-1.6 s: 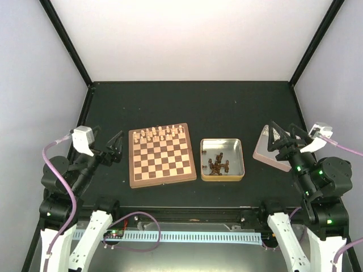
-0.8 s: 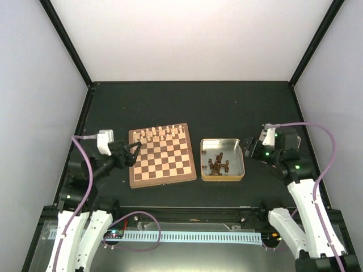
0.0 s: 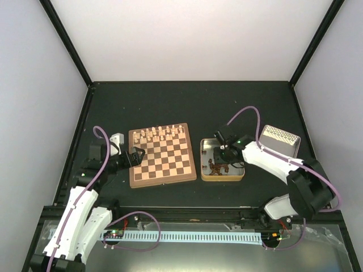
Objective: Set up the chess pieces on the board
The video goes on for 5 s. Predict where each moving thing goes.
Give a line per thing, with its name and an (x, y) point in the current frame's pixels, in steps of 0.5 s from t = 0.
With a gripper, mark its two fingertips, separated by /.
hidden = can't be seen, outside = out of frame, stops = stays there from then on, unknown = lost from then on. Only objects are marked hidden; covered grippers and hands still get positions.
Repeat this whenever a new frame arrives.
left gripper: (145, 151)/(134, 147) (146, 149)/(136, 145) (147, 149)/(137, 144) (142, 146)/(133, 143) (136, 143)/(126, 142) (134, 143)/(125, 143) (139, 145)/(129, 145) (151, 154)/(141, 150) (164, 168)/(158, 161) (168, 173)/(165, 168) (163, 172)/(161, 168)
right gripper: (216, 161)/(217, 156) (216, 155)/(216, 151) (208, 154)/(208, 149) (183, 164)/(182, 160) (163, 173)/(162, 169) (162, 176)/(161, 172) (163, 176)/(161, 171) (179, 171)/(178, 165) (195, 168)/(195, 161) (199, 169)/(199, 162) (200, 169)/(200, 162)

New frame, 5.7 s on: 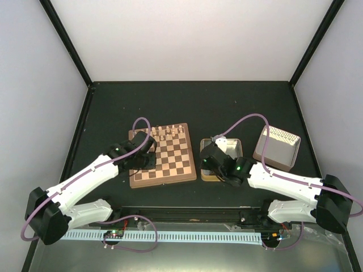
left gripper: (154, 168)/(153, 164) (159, 173)/(158, 169) (164, 173)/(162, 169) (168, 172)/(165, 168) (169, 161)/(165, 156) (161, 153)/(152, 151) (157, 151)/(148, 149) (157, 150)/(147, 149) (156, 150)/(146, 149) (153, 151)/(144, 150) (150, 152)/(142, 150)
right gripper: (202, 169)/(202, 162) (202, 169)/(202, 162) (202, 169)/(202, 162) (202, 169)/(202, 162) (211, 165)/(212, 158) (214, 165)/(214, 158) (212, 164)/(213, 158) (212, 162)/(214, 158) (213, 158)/(213, 154) (193, 167)/(192, 163) (181, 176)/(180, 172)

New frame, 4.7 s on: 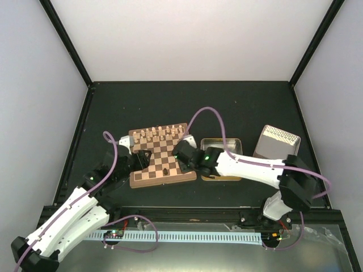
left gripper: (151, 152)/(142, 150) (149, 152)/(141, 151) (149, 153)/(140, 151) (150, 153)/(141, 151) (152, 154)/(143, 151) (153, 154)/(144, 151) (153, 154)/(144, 151) (153, 154)/(143, 151) (153, 154)/(143, 151) (148, 153)/(139, 151) (143, 152)/(134, 152)
right gripper: (183, 172)/(182, 168) (180, 179)/(178, 175) (178, 181)/(176, 176) (184, 178)/(182, 172) (208, 170)/(207, 163) (216, 162)/(216, 156) (217, 159)/(219, 153) (217, 159)/(218, 153) (216, 158)/(217, 154) (203, 162)/(204, 158) (190, 166)/(189, 162)

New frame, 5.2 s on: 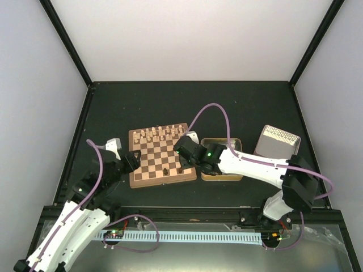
right gripper: (184, 168)/(183, 164) (183, 172)/(182, 168) (185, 176)/(184, 172) (185, 175)/(183, 170) (199, 171)/(198, 165) (209, 168)/(209, 162) (208, 169)/(208, 164) (208, 167)/(208, 163) (203, 162)/(203, 158) (190, 163)/(190, 159) (177, 164)/(176, 160)

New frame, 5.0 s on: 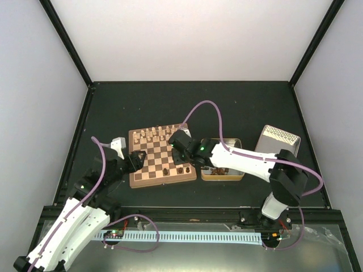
left gripper: (146, 152)/(137, 151) (145, 153)/(136, 152) (152, 153)/(143, 150) (169, 157)/(162, 151) (177, 162)/(173, 160) (176, 164)/(172, 162) (174, 165)/(171, 163) (168, 162)/(165, 160) (160, 162)/(156, 160) (159, 166)/(155, 164) (169, 168)/(166, 166)
right gripper: (176, 164)/(175, 160) (171, 168)/(169, 164) (174, 168)/(172, 163) (192, 165)/(191, 159) (204, 164)/(204, 158) stops

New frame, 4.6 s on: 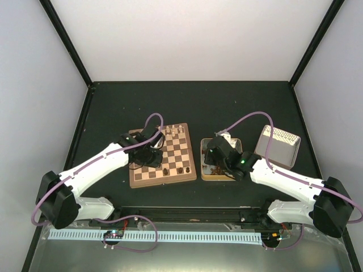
left gripper: (159, 167)/(155, 165) (171, 169)/(168, 167) (174, 172)/(171, 171) (176, 172)/(171, 170) (174, 164)/(169, 161) (167, 154)/(163, 148) (159, 152)/(154, 147) (147, 148)/(136, 146) (136, 143)/(122, 144) (139, 138)/(123, 140) (140, 136)/(123, 138)
right gripper: (205, 163)/(205, 157) (205, 163)/(205, 157) (205, 164)/(206, 158) (206, 164)/(207, 158) (208, 165)/(209, 159) (209, 166)/(210, 160) (208, 166)/(209, 161) (208, 164)/(208, 159) (205, 162)/(205, 158) (192, 164)/(191, 160) (181, 167)/(180, 163)

